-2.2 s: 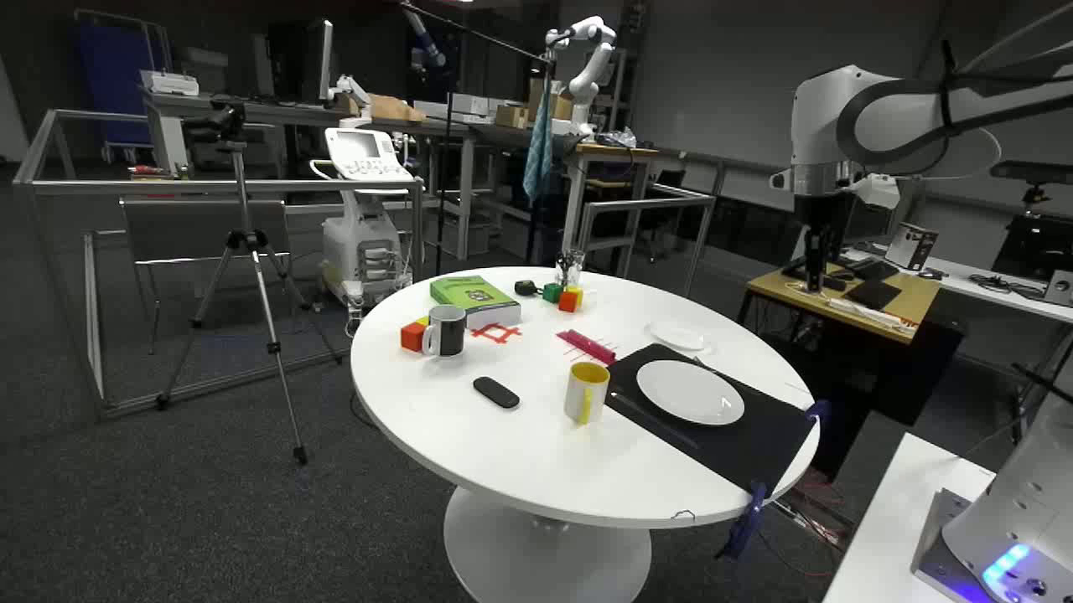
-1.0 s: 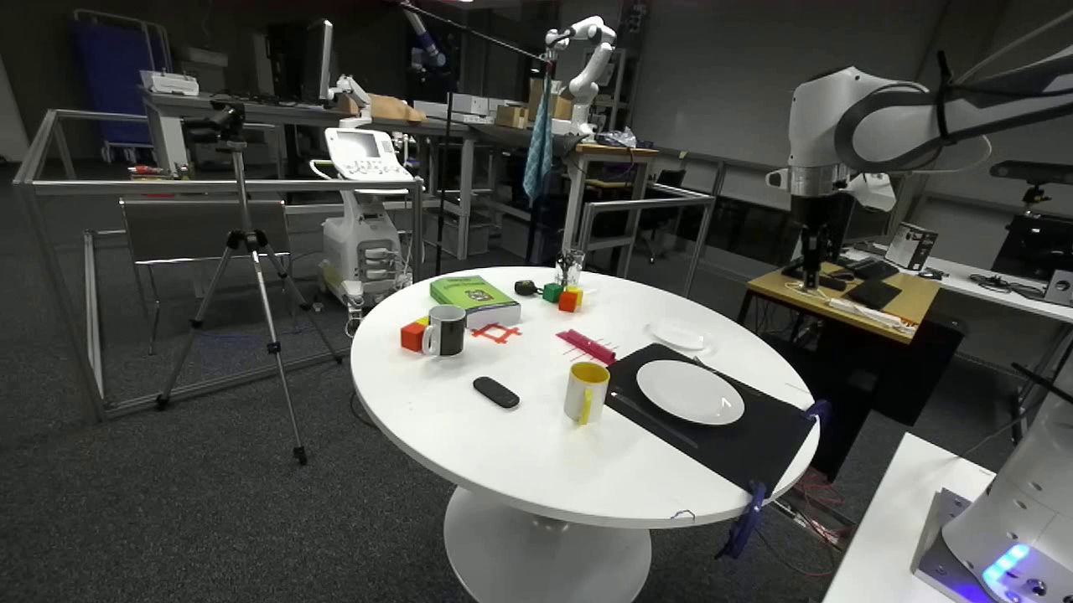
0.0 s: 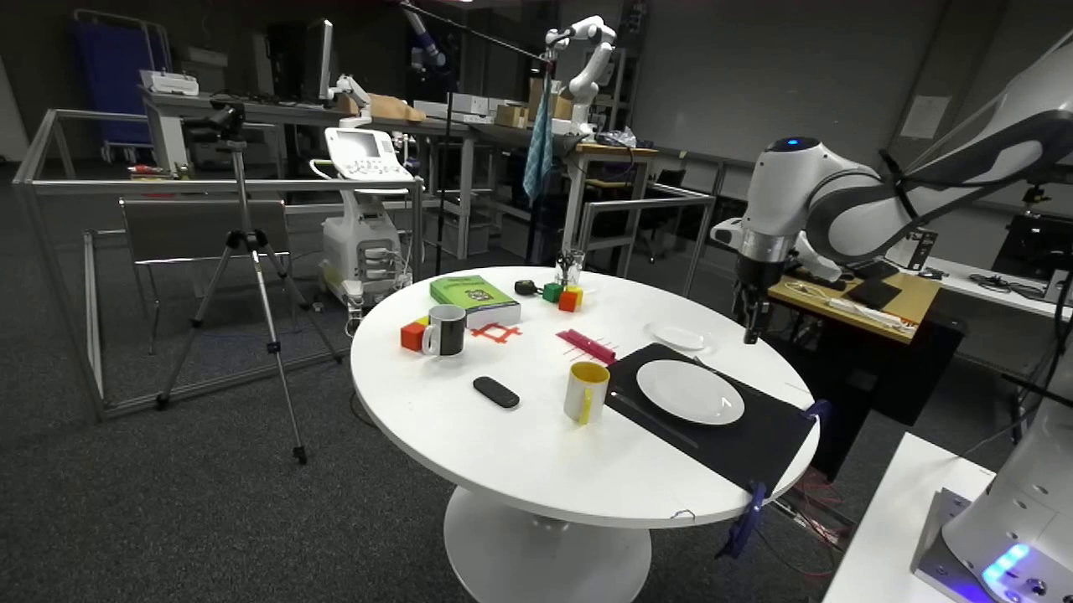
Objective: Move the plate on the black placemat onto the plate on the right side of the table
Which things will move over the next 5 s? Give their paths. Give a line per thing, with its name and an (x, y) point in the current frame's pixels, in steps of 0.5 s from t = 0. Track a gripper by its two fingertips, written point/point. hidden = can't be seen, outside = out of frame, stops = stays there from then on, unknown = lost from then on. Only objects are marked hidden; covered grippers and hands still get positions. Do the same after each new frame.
gripper: (736, 313)/(747, 341) (725, 339)/(738, 369) (726, 337)/(739, 367) (724, 346)/(737, 381) (718, 366)/(732, 405) (712, 376)/(729, 416) (697, 376)/(712, 416) (698, 385)/(705, 426) (704, 384)/(701, 424) stops

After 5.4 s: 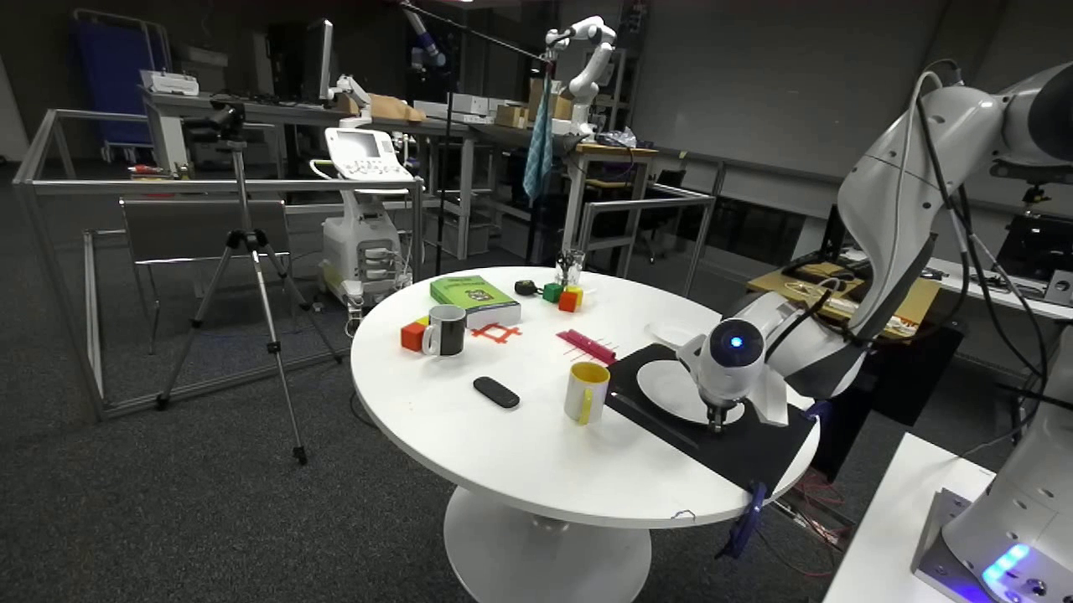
large white plate: (689, 392) (689, 392) (689, 392) (689, 392) (689, 391) (685, 383) (681, 373) (674, 369) (672, 361) (672, 343) (677, 324)
gripper: (712, 388)/(711, 429) (705, 386)/(707, 426) (701, 388)/(705, 428) (698, 386)/(704, 426) (700, 386)/(705, 424) (702, 400)/(705, 414) (700, 389)/(701, 393) (696, 376)/(696, 378) (693, 368)/(693, 370) (693, 350)/(693, 352) (701, 328)/(701, 330)

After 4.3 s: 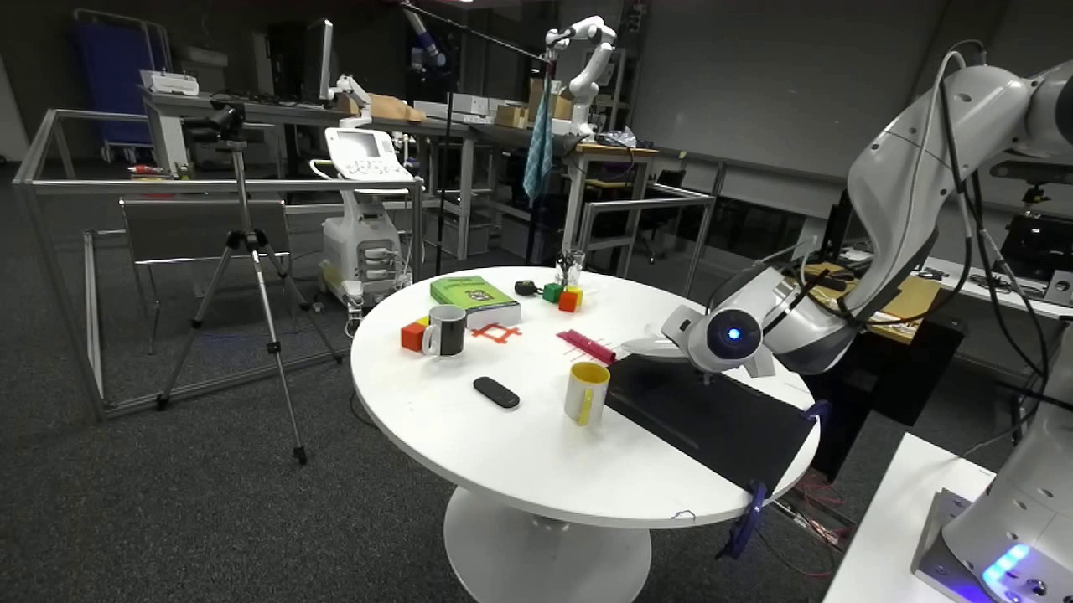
large white plate: (671, 350) (675, 328) (682, 318) (688, 308) (692, 303) (691, 309) (702, 298) (714, 286) (722, 282) (727, 286) (732, 289)
gripper: (692, 356)/(693, 359) (698, 335)/(698, 337) (710, 314)/(710, 316) (716, 309)/(716, 311) (716, 309)/(716, 311) (714, 318)/(714, 320) (722, 291)/(722, 293) (729, 279)/(729, 281) (740, 272)/(740, 273) (745, 278)/(745, 280) (744, 282)/(744, 284)

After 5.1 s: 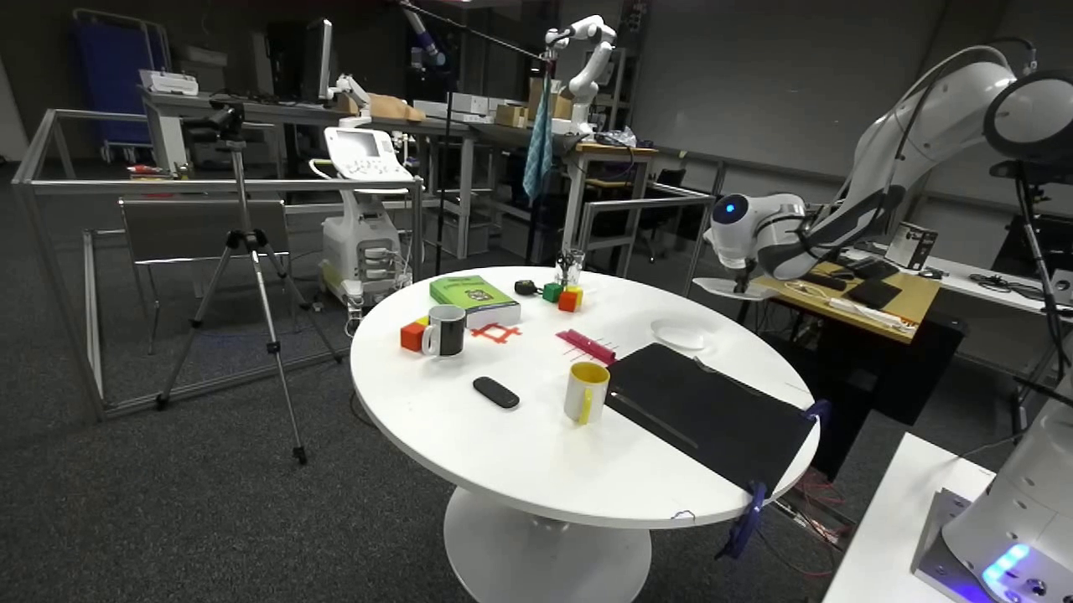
large white plate: (733, 290) (714, 296) (696, 302) (689, 312) (686, 319) (685, 321) (684, 323) stops
gripper: (744, 285)/(743, 286) (723, 300)/(723, 301) (704, 302)/(704, 304) (699, 314)/(699, 315) (695, 319)/(695, 320) (693, 325)/(693, 327) (695, 324)/(694, 326) (695, 328)/(695, 329) (691, 330)/(691, 332) (688, 328)/(688, 333) (686, 314)/(684, 337)

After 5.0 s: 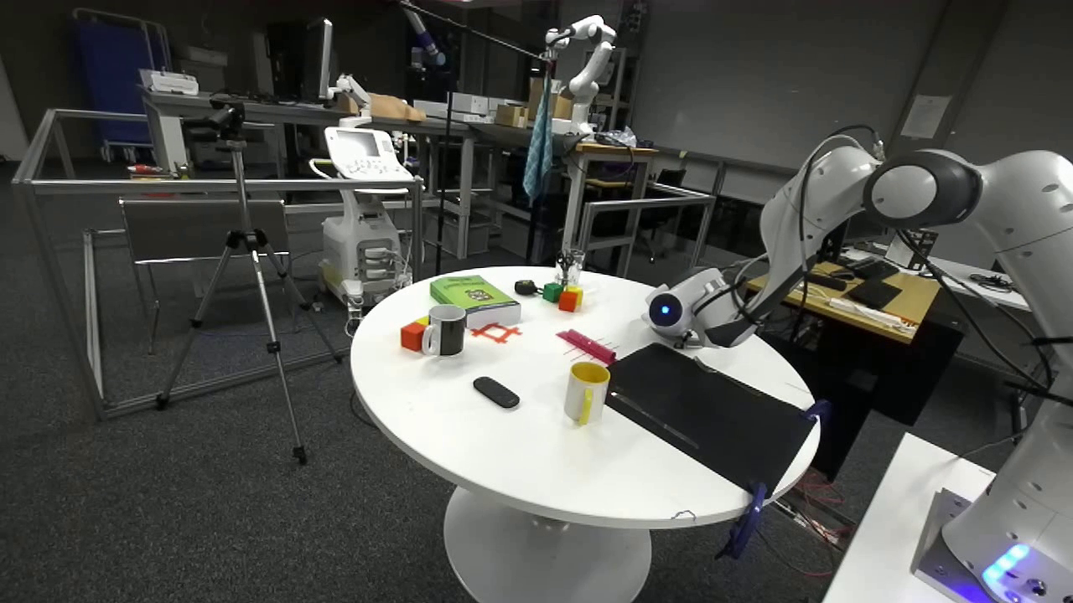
gripper: (686, 314)/(684, 337) (686, 309)/(682, 339) (686, 308)/(682, 339) (692, 299)/(684, 327) (694, 296)/(686, 323) (694, 302)/(685, 328) (695, 300)/(684, 324) (689, 292)/(675, 313) (681, 271)/(665, 288) (686, 261)/(669, 275) (711, 257)/(693, 273)

